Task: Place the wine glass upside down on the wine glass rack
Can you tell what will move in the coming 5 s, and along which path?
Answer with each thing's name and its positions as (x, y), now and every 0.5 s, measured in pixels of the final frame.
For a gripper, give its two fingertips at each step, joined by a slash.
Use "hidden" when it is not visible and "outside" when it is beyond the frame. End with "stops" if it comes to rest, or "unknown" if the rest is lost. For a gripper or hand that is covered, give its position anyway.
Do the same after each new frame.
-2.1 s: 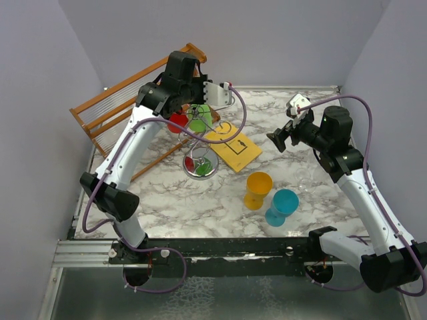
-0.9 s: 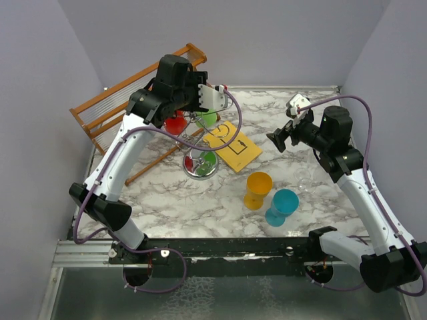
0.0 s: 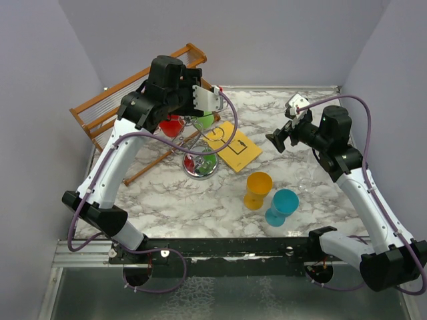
orange wine glass: (258, 189) (258, 189) (258, 189) (258, 189) (258, 189) (259, 182) (268, 133) (270, 88) (260, 87) (256, 92) (253, 91)
robot's left gripper: (185, 74)/(186, 99) (187, 66)/(191, 91) (172, 45)/(186, 67) (153, 47)/(181, 68) (157, 55)/(182, 76) (158, 56)/(183, 78) (160, 56)/(188, 76) (201, 62)/(223, 79) (222, 80)/(235, 90) (222, 82)/(229, 87) (225, 84)/(226, 84)
robot's right gripper: (266, 134)/(285, 114) (266, 134)/(285, 114) (275, 124)/(297, 105) (272, 158)/(283, 136) (261, 178)/(265, 161) (260, 175)/(260, 173) (275, 119)/(275, 118) (290, 74)/(291, 73) (281, 76)/(282, 75) (277, 81)/(278, 79) (277, 81)/(278, 80)

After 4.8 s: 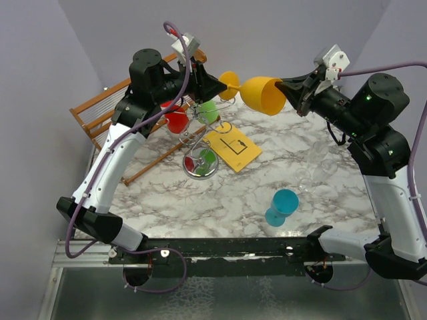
orange wine glass: (256, 93) (250, 87) (248, 75) (245, 71) (236, 91) (229, 101) (223, 109) (223, 113) (228, 119) (234, 119) (235, 119)
robot's left gripper: (224, 83)/(227, 85) (218, 74)/(218, 74) (199, 33)/(199, 33) (234, 56)/(234, 56) (231, 72)/(232, 72) (226, 84)/(227, 85) (219, 88)/(219, 89) (217, 91)/(217, 92) (223, 97)/(223, 97) (229, 97)/(229, 97) (230, 95)/(230, 96)
robot's right gripper: (277, 81)/(278, 80) (268, 95)/(288, 75) (281, 109)/(309, 88) (279, 123)/(302, 98) (278, 128)/(300, 103) stops

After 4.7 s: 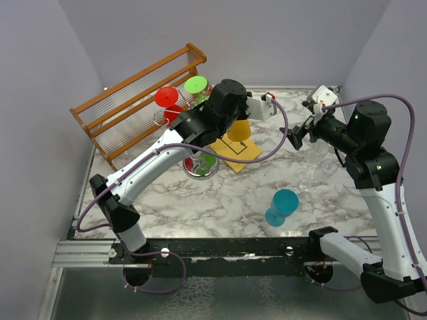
orange wine glass: (236, 119) (234, 120) (232, 120) (229, 120) stops
blue wine glass: (282, 207) (282, 207) (282, 207) (282, 207) (282, 207) (282, 207) (282, 207) (282, 207) (279, 202) (281, 159) (289, 105)
robot's left gripper: (231, 95)/(231, 96) (229, 95)/(229, 96) (227, 98)/(228, 100) (225, 99)/(226, 104) (217, 95)/(221, 110) (205, 82)/(219, 111) (195, 79)/(211, 108) (195, 79)/(210, 107) (198, 80)/(213, 108) (194, 74)/(214, 101) (177, 56)/(206, 77)
robot's right gripper: (280, 127)/(302, 103) (281, 127)/(303, 103) (281, 128)/(303, 103) (281, 128)/(303, 104) (285, 129)/(308, 107) (280, 169)/(293, 145) (287, 198)/(292, 174) (287, 197)/(290, 182) (283, 192)/(283, 190) (284, 132)/(285, 131) (305, 88)/(307, 88)

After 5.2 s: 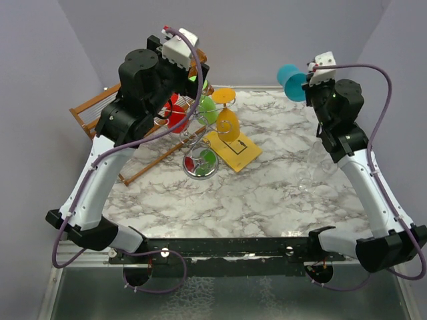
blue wine glass: (292, 82) (284, 66) (247, 89) (245, 92) (245, 92) (238, 90) (228, 85) (217, 80) (167, 73) (143, 121) (158, 152)
robot's left gripper: (174, 56)/(204, 73) (185, 68)/(212, 82) (193, 74)/(216, 90) (199, 82)/(217, 93) (205, 87)/(213, 91) (207, 88)/(214, 91) (208, 83)/(208, 83) (179, 61)/(180, 61) (120, 51)/(121, 51) (116, 96)/(116, 97) (150, 123)/(150, 123)
robot's right gripper: (309, 78)/(311, 77) (301, 67)/(302, 67) (264, 86)/(265, 86) (262, 87)/(262, 87) (262, 87)/(262, 87) (262, 87)/(263, 87) (260, 92)/(262, 89) (259, 103)/(270, 83) (266, 114)/(281, 85) (264, 158)/(269, 128) (265, 162)/(269, 131)

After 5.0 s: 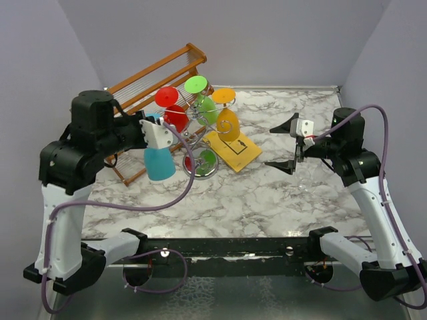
blue wine glass: (158, 153) (168, 149) (176, 142) (174, 138) (170, 137) (165, 137) (162, 140) (163, 140) (164, 138) stops
robot's left gripper: (149, 122)/(149, 123) (165, 122)/(166, 122) (177, 114)/(177, 115) (171, 107)/(171, 108) (170, 109)/(170, 109) (166, 110)/(166, 110) (160, 113)/(160, 114) (167, 118)/(167, 119) (170, 118)/(170, 121) (172, 126)/(172, 133) (170, 114)/(172, 139)
robot's right gripper: (265, 162)/(269, 131) (265, 163)/(269, 132) (265, 163)/(269, 132) (265, 163)/(268, 133) (264, 164)/(268, 134) (264, 164)/(268, 134) (264, 164)/(268, 134) (264, 164)/(268, 134) (265, 164)/(268, 133) (265, 162)/(270, 132) (275, 150)/(291, 127)

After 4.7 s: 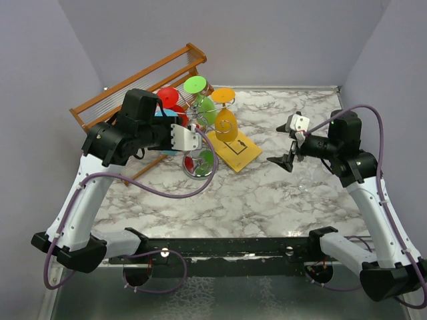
clear wine glass: (313, 161) (313, 161) (313, 161) (313, 161) (313, 161) (307, 139) (299, 112) (292, 94) (286, 84) stops
robot's left gripper: (172, 126)/(172, 138) (165, 96)/(174, 128) (156, 74)/(176, 104) (154, 71)/(176, 100) (155, 71)/(177, 100) (153, 67)/(178, 94) (166, 68)/(192, 91) (199, 78)/(218, 89) (217, 79)/(231, 85) (230, 82)/(239, 86) (241, 88)/(241, 88)
robot's right gripper: (267, 157)/(276, 129) (284, 144)/(305, 125) (319, 136)/(344, 130) (327, 143)/(336, 141) (323, 148)/(326, 147) (313, 130)/(315, 129) (312, 105)/(313, 104) (316, 73)/(318, 71) (312, 69)/(313, 67) stops

